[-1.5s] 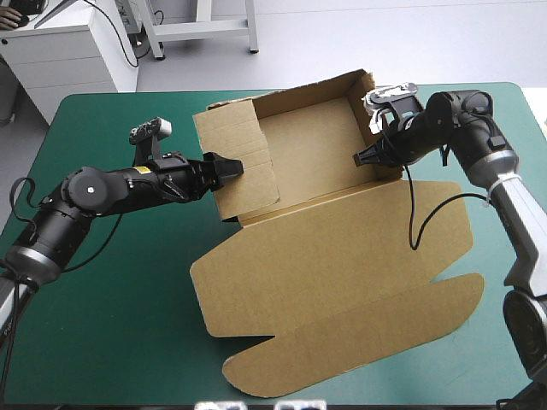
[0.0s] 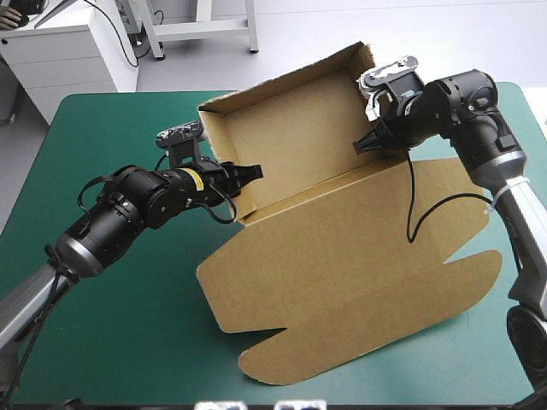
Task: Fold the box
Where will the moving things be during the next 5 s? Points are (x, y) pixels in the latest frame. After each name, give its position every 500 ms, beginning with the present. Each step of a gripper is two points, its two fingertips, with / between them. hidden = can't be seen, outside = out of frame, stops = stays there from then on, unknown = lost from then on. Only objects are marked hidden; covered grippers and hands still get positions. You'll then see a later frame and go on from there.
brown cardboard box: (339, 222) (325, 232) (309, 257) (312, 277) (308, 281) (307, 283) (307, 283) (307, 283) (307, 283) (307, 283) (329, 263)
left gripper: (222, 169)/(234, 172) (214, 172)/(225, 173) (217, 188)/(226, 189) (226, 212)/(238, 213) (221, 216)/(241, 219) (215, 199)/(244, 203) (206, 147)/(246, 156) (186, 122)/(220, 148) (150, 225)/(159, 254) (130, 294)/(139, 340) (134, 308)/(142, 360)
right gripper: (377, 128)/(386, 125) (371, 140)/(380, 137) (365, 176)/(374, 175) (366, 204)/(378, 203) (359, 210)/(381, 209) (352, 200)/(385, 197) (348, 169)/(388, 162) (349, 172)/(390, 165) (357, 208)/(393, 199) (357, 217)/(386, 212) (390, 197)/(399, 196)

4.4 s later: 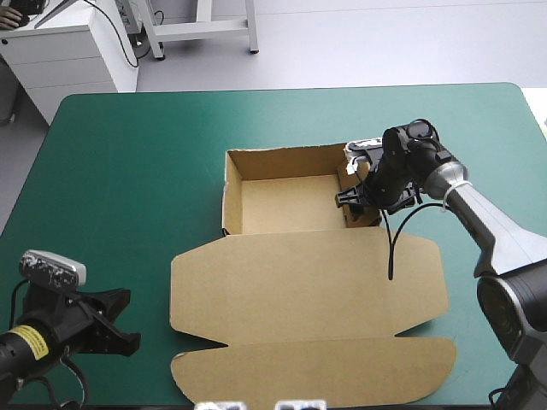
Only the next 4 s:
brown cardboard box: (307, 283) (312, 276) (436, 191) (454, 210) stops
left gripper: (130, 291)/(138, 337) (134, 309)/(142, 360) (133, 305)/(142, 358) (133, 305)/(142, 358) (133, 305)/(142, 358) (135, 306)/(144, 359) (141, 312)/(150, 361) (142, 306)/(151, 360) (143, 306)/(151, 361)
right gripper: (356, 218)/(388, 212) (371, 210)/(380, 208) (507, 128)/(516, 128) (526, 162)/(537, 165) (509, 166)/(545, 173) (507, 121)/(545, 128) (428, 188)/(471, 178) (431, 254)/(479, 246) (444, 275)/(495, 274)

